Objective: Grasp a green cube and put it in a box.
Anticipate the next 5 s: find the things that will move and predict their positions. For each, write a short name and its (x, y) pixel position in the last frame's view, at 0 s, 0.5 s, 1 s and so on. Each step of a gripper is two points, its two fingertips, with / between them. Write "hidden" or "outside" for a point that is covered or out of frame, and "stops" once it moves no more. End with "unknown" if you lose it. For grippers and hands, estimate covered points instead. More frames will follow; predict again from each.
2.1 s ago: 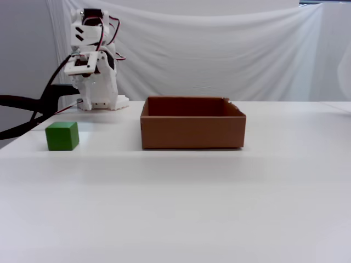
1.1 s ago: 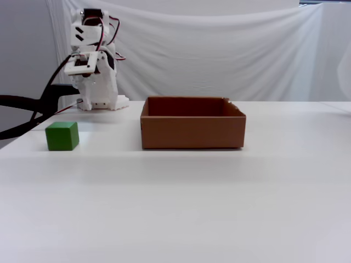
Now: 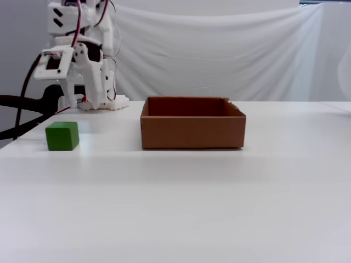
green cube: (63, 136) (63, 136) (63, 136) (63, 136) (63, 136) (62, 136) (62, 136) (61, 136) (66, 122) (81, 110) (131, 100)
white robot gripper: (73, 107)/(95, 108) (60, 113)/(89, 113) (47, 118)/(83, 117) (43, 131)/(82, 131) (42, 139)/(81, 139) (45, 141)/(81, 142) (47, 140)/(79, 142) (48, 140)/(77, 142) (54, 127)/(83, 129) (68, 114)/(97, 116) (118, 105)/(145, 105)

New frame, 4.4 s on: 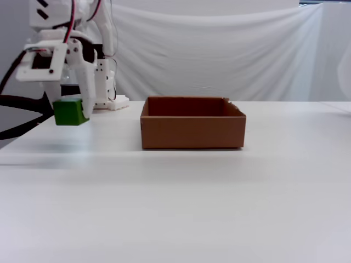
green cube: (71, 112) (121, 102) (170, 92) (185, 101) (192, 115) (193, 118) stops
white robot gripper: (58, 116)/(87, 118) (108, 107)/(136, 107) (158, 97)/(184, 96) (173, 106)/(198, 105) (179, 119)/(204, 117) (151, 107)/(177, 105) (115, 89)/(142, 87) (86, 79)/(111, 78) (83, 100)/(101, 101) (78, 109)/(93, 107) (76, 109)/(91, 106)

